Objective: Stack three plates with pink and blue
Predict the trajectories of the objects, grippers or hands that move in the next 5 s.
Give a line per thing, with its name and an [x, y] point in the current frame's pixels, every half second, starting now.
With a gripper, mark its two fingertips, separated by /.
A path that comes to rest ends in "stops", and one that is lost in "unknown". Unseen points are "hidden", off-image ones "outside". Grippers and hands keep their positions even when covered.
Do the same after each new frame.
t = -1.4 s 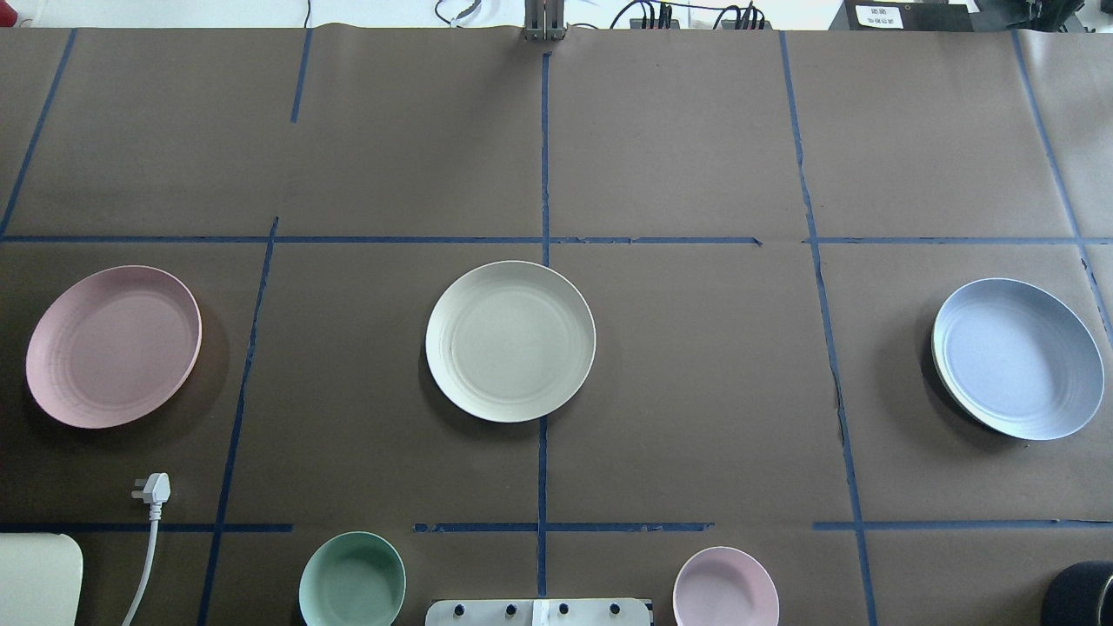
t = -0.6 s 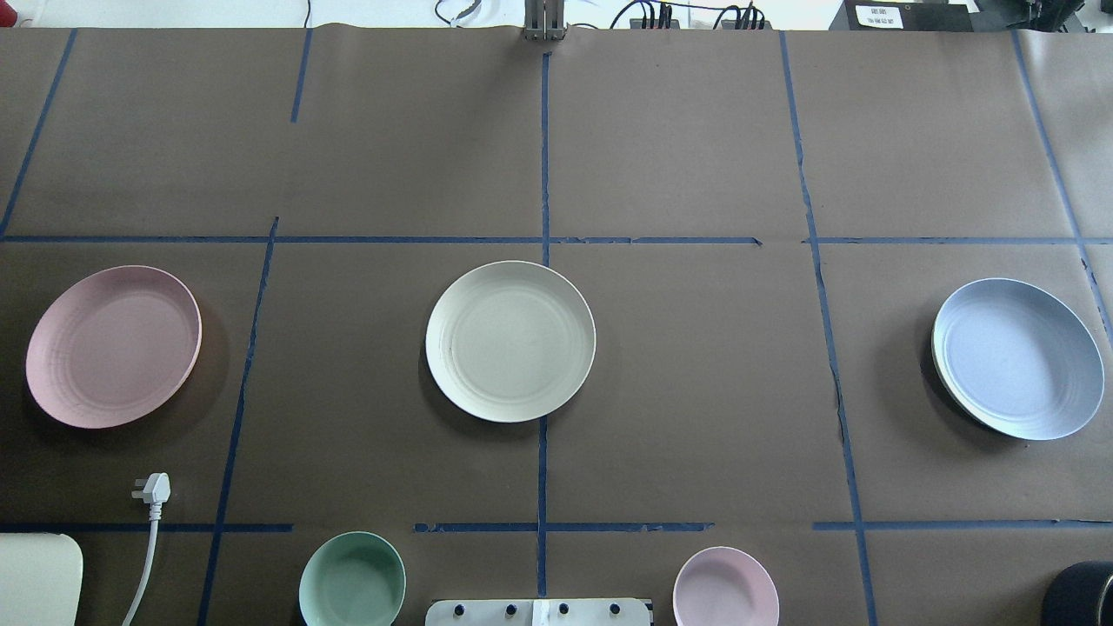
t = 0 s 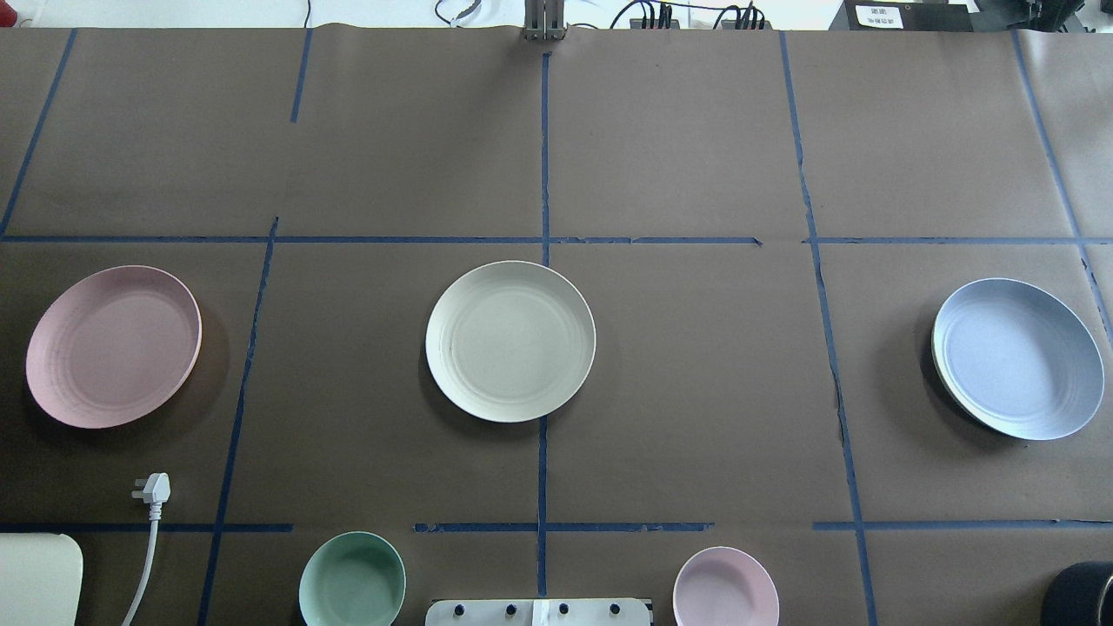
robot's left gripper: outside outside outside outside outside outside outside/[3, 304] [0, 342]/[63, 333] [13, 349]/[70, 340] [38, 353]/[51, 351] [22, 349]/[25, 348]

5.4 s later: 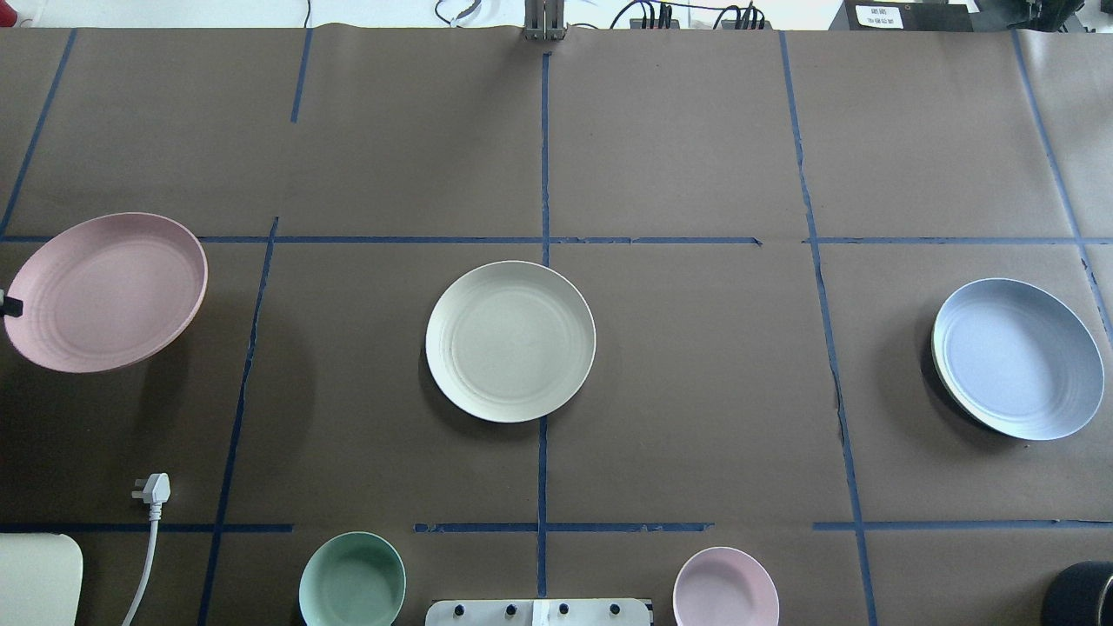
pink plate: [106, 292] [216, 220] [327, 248] [439, 287] [506, 315] [507, 325] [508, 335] stops
blue plate: [1017, 358] [1017, 358] [1017, 358] [1017, 358] [1017, 358] [1017, 358] [1017, 358] [1017, 358] [1020, 358] [1012, 351] [966, 327]
robot's left gripper: [19, 309]/[21, 308] [116, 239]/[118, 237] [312, 300]/[315, 299] [414, 341]/[417, 339] [416, 346]/[431, 336] [385, 348]/[442, 312] [356, 343]/[419, 306] [337, 340]/[403, 304] [334, 338]/[400, 301] [328, 330]/[394, 293] [251, 317]/[320, 291]
robot's right gripper: outside outside outside outside outside outside [1111, 338]/outside [1073, 355]/outside [1076, 366]/[1103, 369] [1077, 365]/[1082, 366] [1071, 323]/[1074, 323]

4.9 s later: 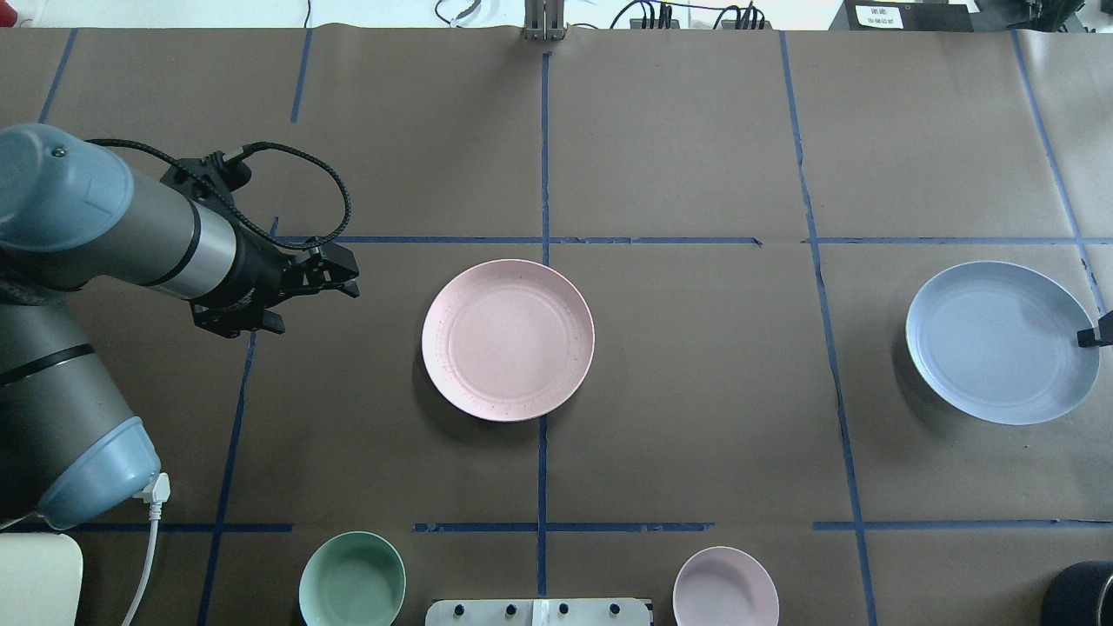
blue plate: [1003, 343] [874, 290] [744, 238] [619, 218] [524, 297] [513, 322] [510, 334] stops
robot's left gripper: [282, 322]/[349, 291] [166, 297]/[240, 286] [33, 257]/[109, 259] outside/[55, 246] outside/[49, 245] outside/[45, 243] outside/[45, 243] outside/[32, 238] outside outside outside
robot's right gripper: [1076, 343]/[1079, 343] [1020, 245]/[1022, 246] [867, 176]/[869, 177] [695, 243]/[698, 244] [605, 312]/[608, 313] [594, 331]/[597, 332] [578, 337]/[599, 342] [589, 305]/[653, 320] [737, 247]/[804, 244] [922, 233]/[984, 218] outside

